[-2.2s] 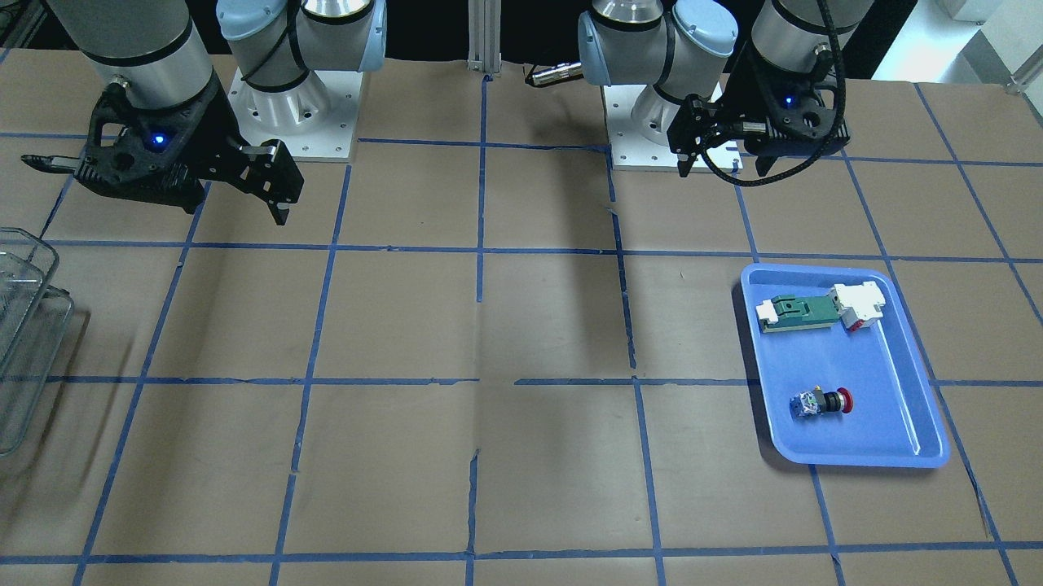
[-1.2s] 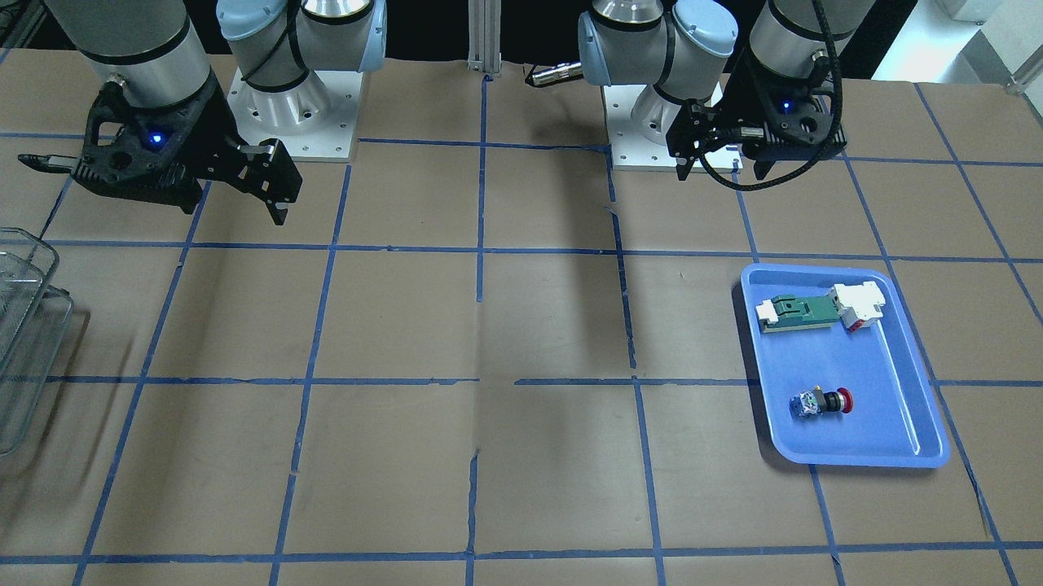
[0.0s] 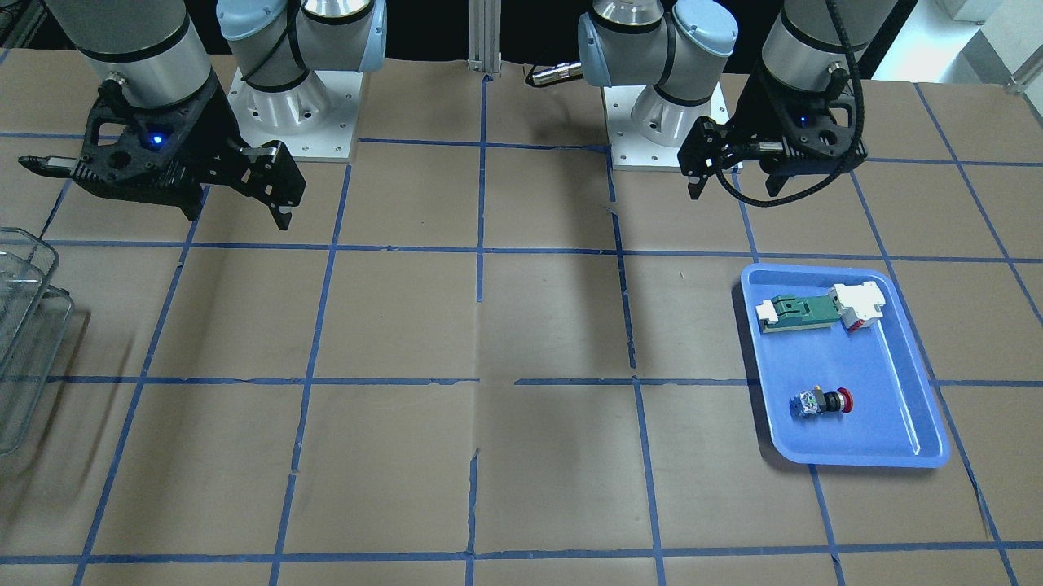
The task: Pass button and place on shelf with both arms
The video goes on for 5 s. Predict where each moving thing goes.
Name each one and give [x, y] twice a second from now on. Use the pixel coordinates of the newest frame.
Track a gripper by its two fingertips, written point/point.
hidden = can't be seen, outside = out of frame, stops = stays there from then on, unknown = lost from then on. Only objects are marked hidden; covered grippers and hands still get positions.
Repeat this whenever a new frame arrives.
robot's left gripper: [768, 193]/[697, 196] [865, 228]/[807, 250] [926, 256]/[902, 298] [918, 303]/[919, 354] [876, 350]/[894, 406] [854, 369]/[875, 424] [845, 371]/[866, 426] [831, 374]/[851, 428] stops

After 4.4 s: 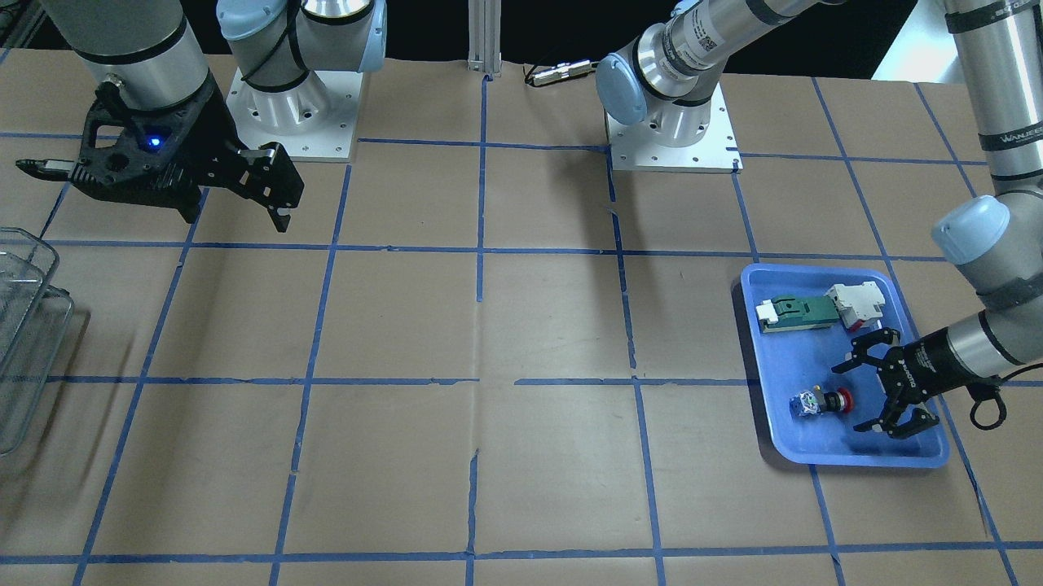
red-capped push button: [821, 402] [821, 402] [822, 402] [813, 399] [773, 391] [733, 383] [607, 338] [493, 295] [401, 259] [381, 246] [366, 237]
robot's left gripper: [833, 374]/[854, 427] [830, 373]/[850, 426] [826, 388]/[837, 416] [829, 387]/[838, 411] [833, 382]/[843, 407] [767, 378]/[776, 405] [618, 333]/[625, 363] [491, 285]/[494, 316] [427, 254]/[428, 284] [401, 240]/[401, 270] [392, 231]/[393, 260]
robot's right gripper: [282, 225]/[199, 217] [281, 225]/[198, 217] [282, 225]/[199, 217] [282, 226]/[199, 217] [280, 226]/[197, 217] [280, 226]/[197, 217] [278, 222]/[195, 215] [279, 213]/[192, 225] [310, 195]/[229, 231] [317, 178]/[259, 237] [312, 187]/[282, 255]

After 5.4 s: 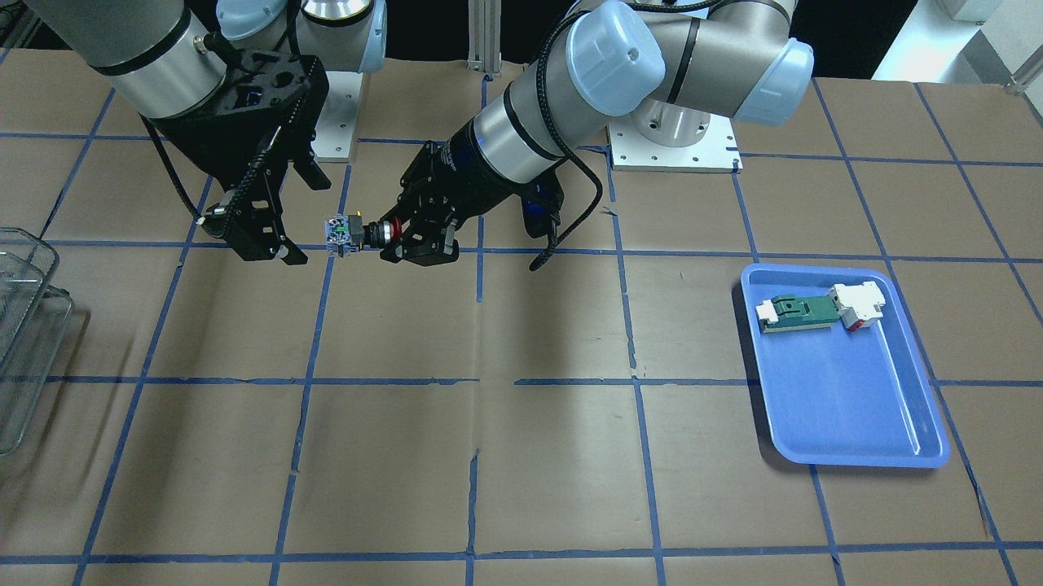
red-capped push button: [360, 234] [355, 225] [354, 221] [354, 221] [354, 222] [357, 224] [359, 227] [361, 229] [334, 241] hidden hidden
robot's left gripper: [387, 228]/[387, 257] [381, 220]/[381, 249] [379, 215]/[379, 244] [379, 214]/[379, 243] [378, 213]/[378, 242] [375, 210]/[376, 241] [375, 199]/[378, 247] [384, 187]/[389, 253] [451, 222]/[455, 281] [607, 243]/[594, 295] [743, 207]/[697, 247]
robot's right gripper: [325, 190]/[302, 259] [343, 199]/[324, 269] [347, 197]/[330, 266] [351, 210]/[341, 254] [351, 212]/[343, 250] [351, 212]/[343, 250] [351, 215]/[344, 250] [351, 219]/[345, 249] [319, 230]/[311, 261] [133, 258]/[112, 289] outside

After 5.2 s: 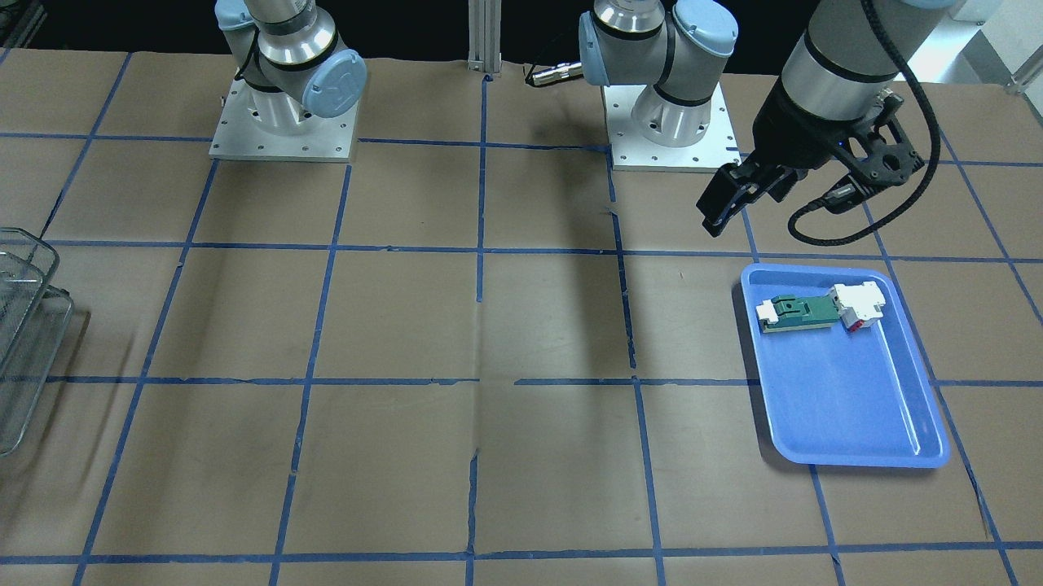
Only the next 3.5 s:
robot's left gripper: [769, 199]/[711, 230] [773, 199]/[700, 207] [757, 195]/[683, 197] [753, 183]/[680, 185] [752, 184]/[680, 186] [753, 182]/[680, 185] [766, 175]/[691, 179] [761, 184]/[688, 188]
robot's right gripper: outside outside outside outside [73, 228]/outside [287, 201]/[212, 252] [285, 211]/[196, 235] [266, 196]/[176, 194]

